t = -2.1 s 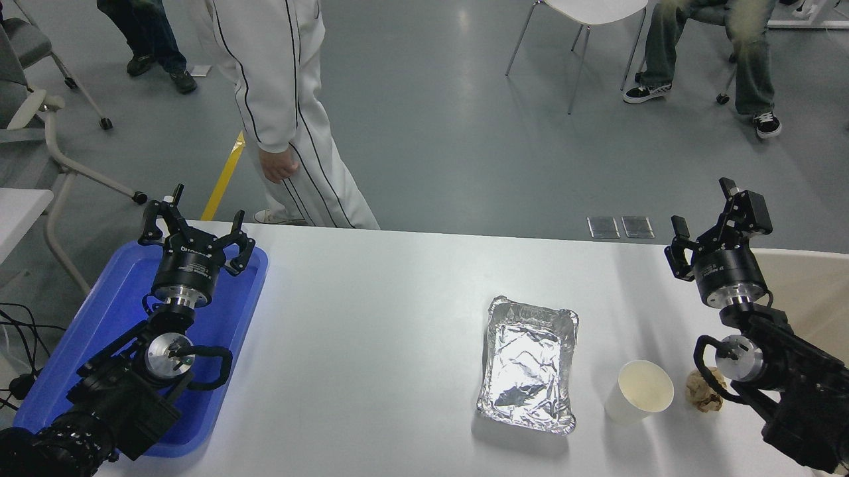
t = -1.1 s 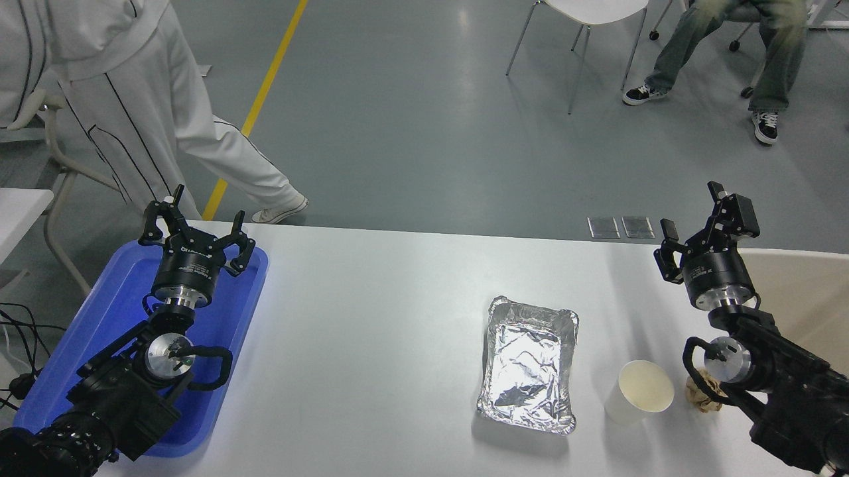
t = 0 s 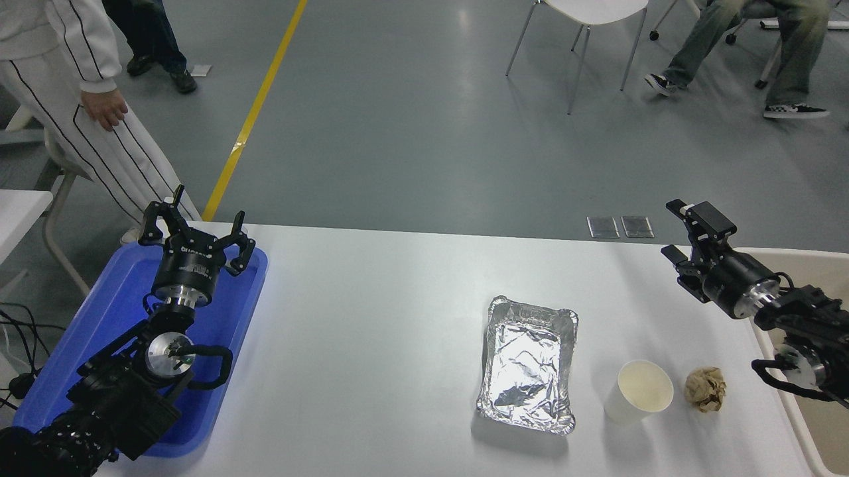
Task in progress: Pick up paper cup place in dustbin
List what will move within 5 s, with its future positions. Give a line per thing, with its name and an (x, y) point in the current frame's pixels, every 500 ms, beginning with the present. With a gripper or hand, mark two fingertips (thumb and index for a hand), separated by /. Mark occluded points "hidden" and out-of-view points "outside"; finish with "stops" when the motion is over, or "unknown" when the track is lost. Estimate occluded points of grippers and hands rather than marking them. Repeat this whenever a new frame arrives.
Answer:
passer-by's hand: (127, 111)/(118, 126) (131, 88)/(123, 101) (92, 116)/(82, 127) (124, 99)/(116, 111) (145, 107)/(138, 121) (146, 116)/(138, 130) (104, 123)/(96, 138) (63, 141)/(54, 156) (48, 158)/(39, 172) (44, 169)/(36, 181) (63, 159)/(55, 172)
robot's right gripper: (664, 208)/(660, 250) (674, 227)/(692, 266) (648, 247)/(685, 275) (649, 270)/(708, 279) (661, 227)/(729, 228) (701, 211)/(776, 209) (710, 210)/(787, 208) (685, 241)/(755, 240) (673, 282)/(740, 284) (660, 315)/(724, 319) (656, 357)/(717, 362)

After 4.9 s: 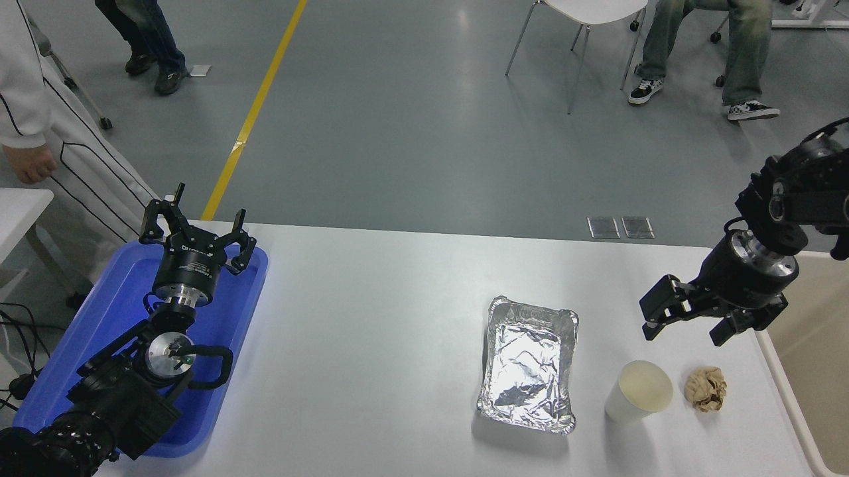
white paper cup: (639, 392) (639, 392) (639, 392) (639, 392) (635, 394) (642, 387) (662, 343) (679, 252) (690, 214) (743, 217) (834, 251)
passer-by's hand: (56, 164)/(48, 178) (91, 135)/(84, 149) outside outside outside outside outside (93, 45)/(76, 54) (149, 17)/(135, 26) outside outside
robot's right gripper: (655, 347)/(718, 352) (651, 383)/(705, 388) (637, 389)/(687, 393) (643, 394)/(660, 395) (656, 403)/(656, 403) (668, 395)/(668, 395) (694, 350)/(694, 350) (713, 257)/(713, 257) (724, 220)/(724, 220) (785, 226)/(785, 226) outside

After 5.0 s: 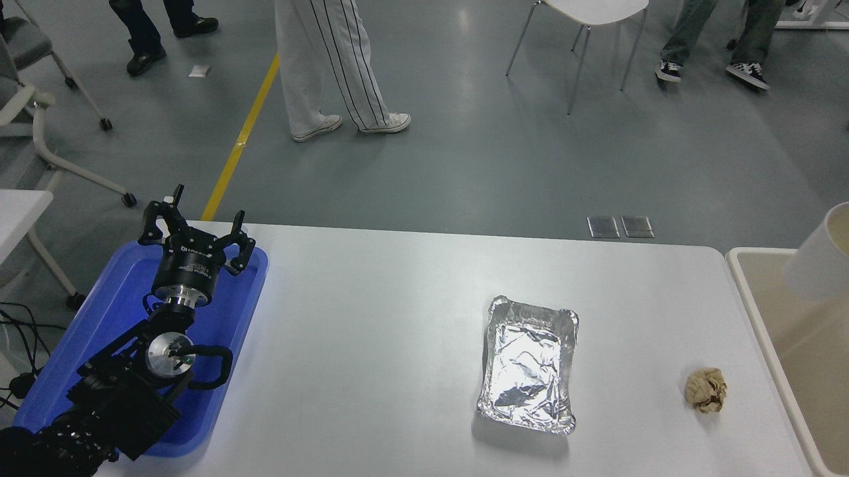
robot's right gripper: outside outside outside outside outside outside outside outside (847, 330)/outside (810, 330)/outside (767, 292)/(844, 312)

